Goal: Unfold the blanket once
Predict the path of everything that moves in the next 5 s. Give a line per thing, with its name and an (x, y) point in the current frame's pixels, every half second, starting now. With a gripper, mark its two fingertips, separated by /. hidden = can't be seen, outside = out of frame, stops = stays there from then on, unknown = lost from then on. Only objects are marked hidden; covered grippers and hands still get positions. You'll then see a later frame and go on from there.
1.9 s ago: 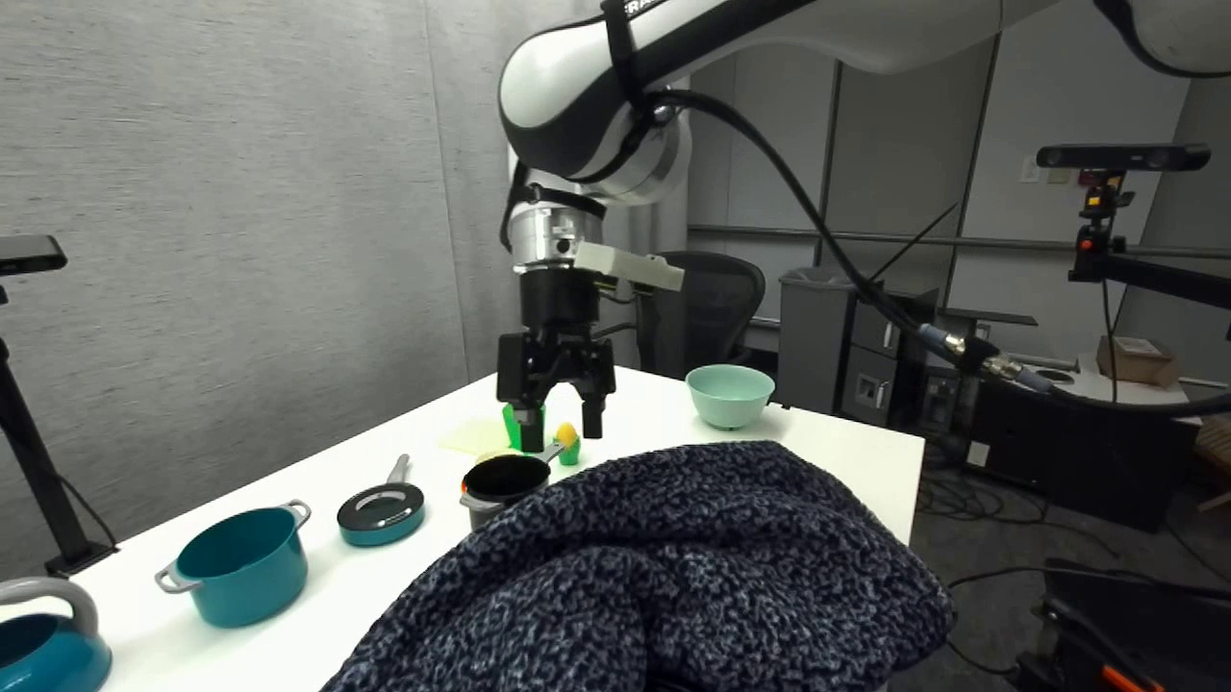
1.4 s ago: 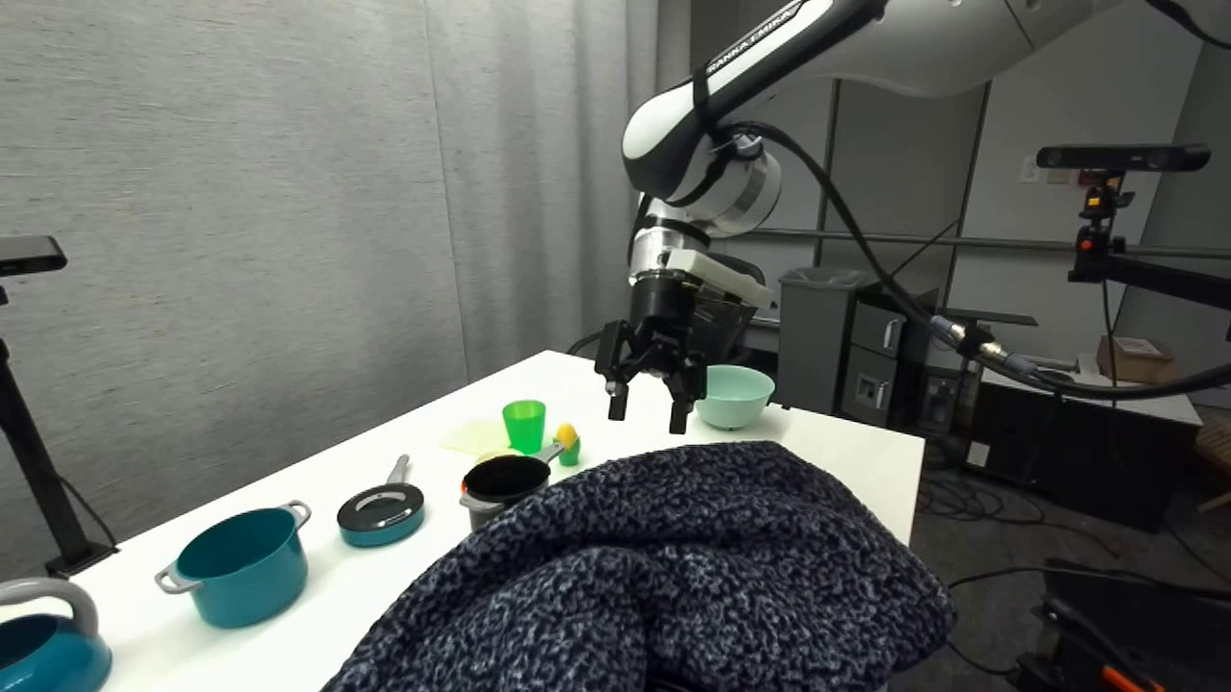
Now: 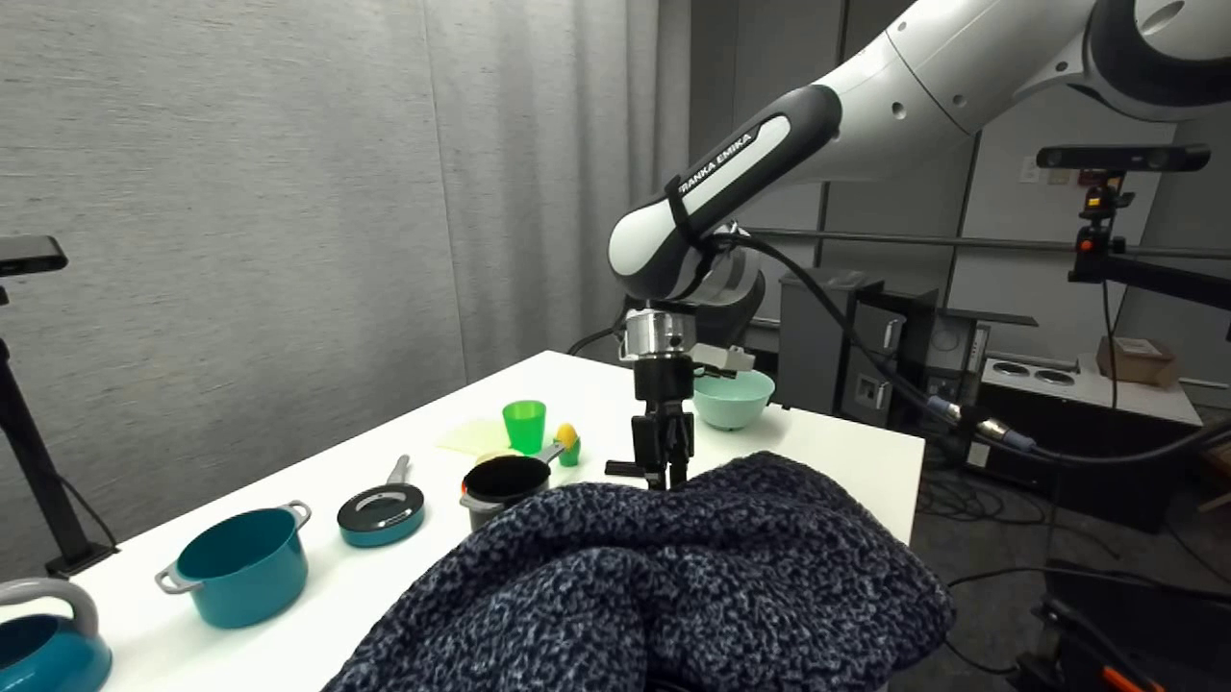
dark blue knitted blanket: (658, 600) (658, 600) (654, 595) (643, 579) (633, 569) stops
black two-finger gripper: (658, 502)/(679, 492) (675, 500)/(684, 495) (661, 492)/(667, 488) (615, 464)/(621, 461) (572, 460)/(578, 459) (551, 459)/(557, 457) (552, 460)/(557, 458) (560, 463)/(565, 461) (580, 460)/(586, 458) (614, 447)/(620, 445) (610, 449)/(615, 447)

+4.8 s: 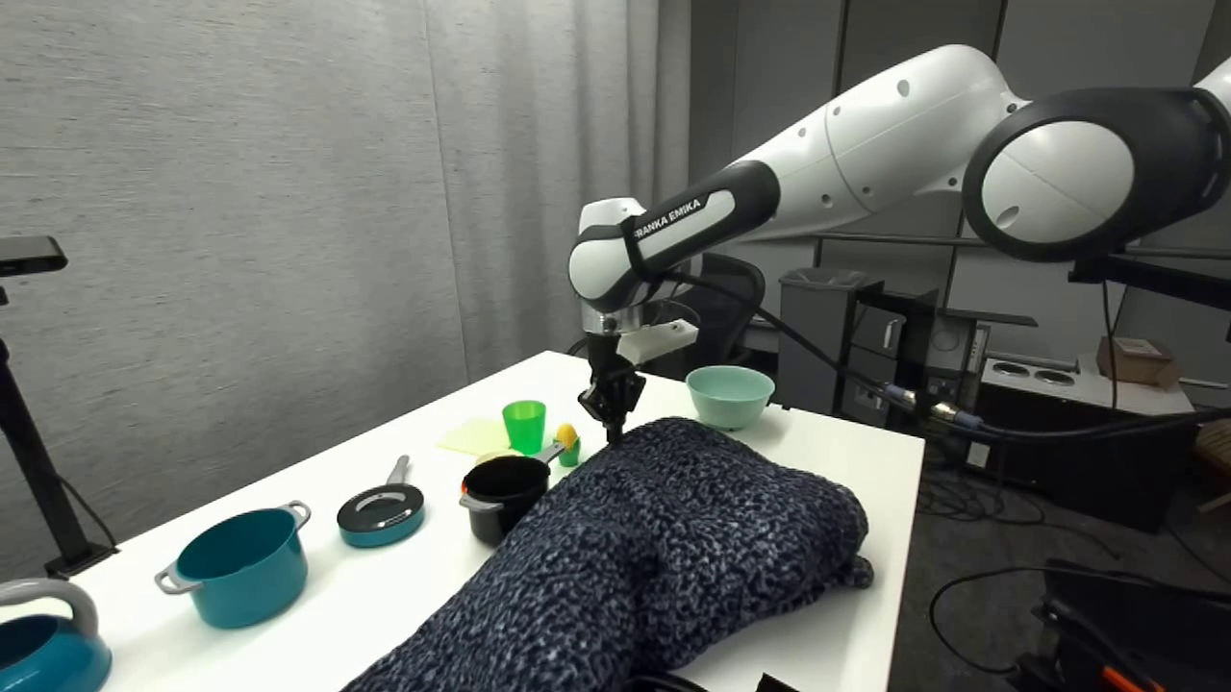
black two-finger gripper: (612, 448)/(617, 446) (606, 451)/(612, 450) (606, 452)/(612, 450) (606, 452)/(612, 450) (597, 453)/(617, 444) (560, 469)/(605, 455) (519, 522)/(580, 507) (507, 600)/(570, 578) (496, 657)/(552, 633) (485, 680)/(525, 663) (431, 690)/(462, 686)

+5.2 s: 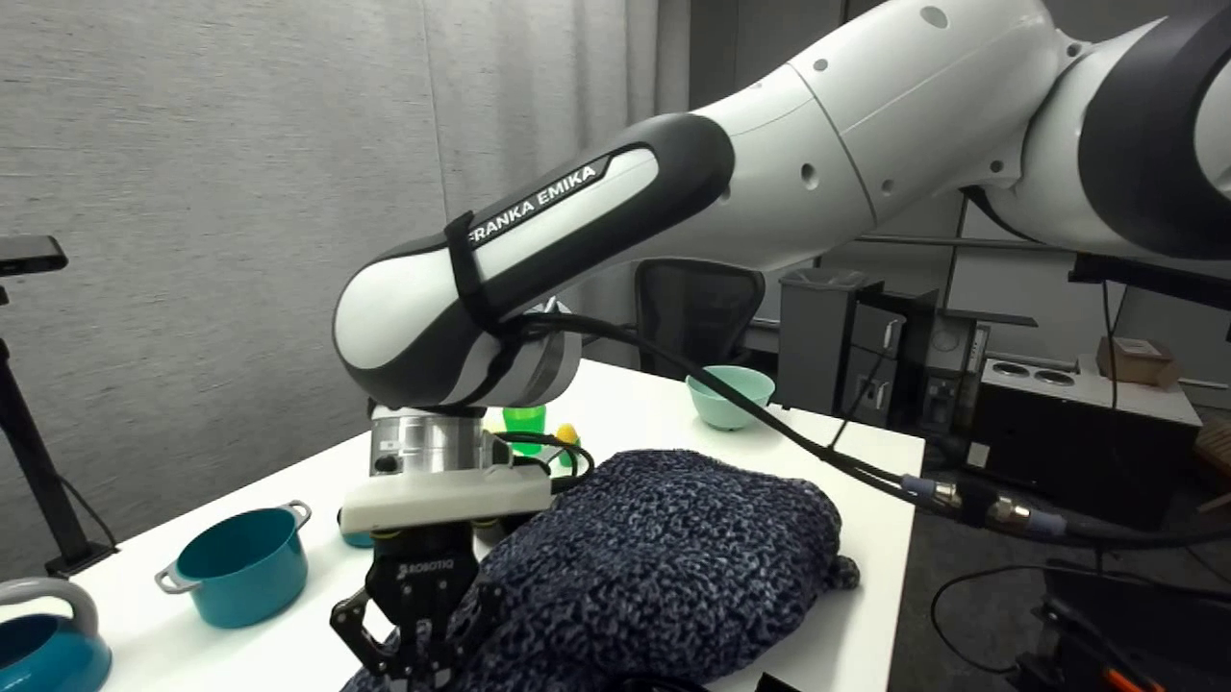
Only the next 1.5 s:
black two-finger gripper: (404, 690)/(433, 690) (407, 690)/(444, 690) (423, 677)/(502, 651) (466, 600)/(554, 561)

